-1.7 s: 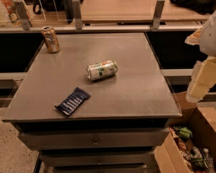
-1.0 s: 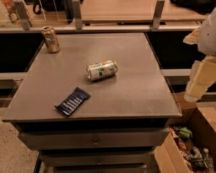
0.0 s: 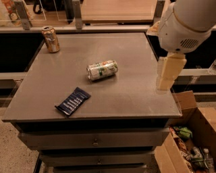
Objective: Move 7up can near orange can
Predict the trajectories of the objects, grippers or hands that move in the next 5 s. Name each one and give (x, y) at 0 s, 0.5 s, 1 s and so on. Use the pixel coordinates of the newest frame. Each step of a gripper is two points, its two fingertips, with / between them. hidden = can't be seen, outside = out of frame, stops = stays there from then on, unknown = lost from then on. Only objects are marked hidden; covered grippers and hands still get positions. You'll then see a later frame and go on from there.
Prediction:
green and white 7up can: (102, 70) (102, 70) (102, 70) (102, 70) (102, 70) (103, 72) (103, 72) (103, 71) (104, 69) (105, 56) (100, 44)
robot gripper with beige fingers: (161, 92)/(147, 33) (148, 87)/(137, 34) (134, 81)/(126, 35) (123, 79)/(117, 39) (114, 84)/(111, 47) (110, 83)/(107, 59) (108, 81)/(106, 64) (108, 80)/(107, 65) (108, 78)/(108, 63) (109, 67)/(109, 51) (104, 55)/(104, 39)

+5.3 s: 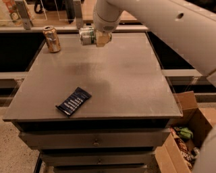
green and white 7up can: (96, 36) (83, 29) (75, 27) (69, 27) (70, 29) (75, 33) (77, 35) (73, 38) (69, 40) stops
robot gripper with beige fingers: (100, 47)/(99, 31) (89, 39)/(87, 25) (82, 37)/(79, 22) (76, 37)/(73, 22) (77, 39)/(74, 24) (82, 42)/(78, 28) (83, 44)/(79, 30) (79, 46)/(74, 33) (75, 48)/(69, 33) (74, 47)/(68, 33) (74, 47)/(66, 32)

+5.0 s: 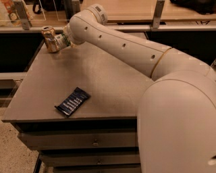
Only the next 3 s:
green and white 7up can: (68, 40) (69, 44) stops
robot gripper with beige fingers: (74, 47)/(66, 32) (76, 55)/(59, 22) (77, 57)/(57, 20) (77, 57)/(57, 20) (77, 57)/(57, 20) (77, 52)/(60, 24) (76, 39)/(64, 26)

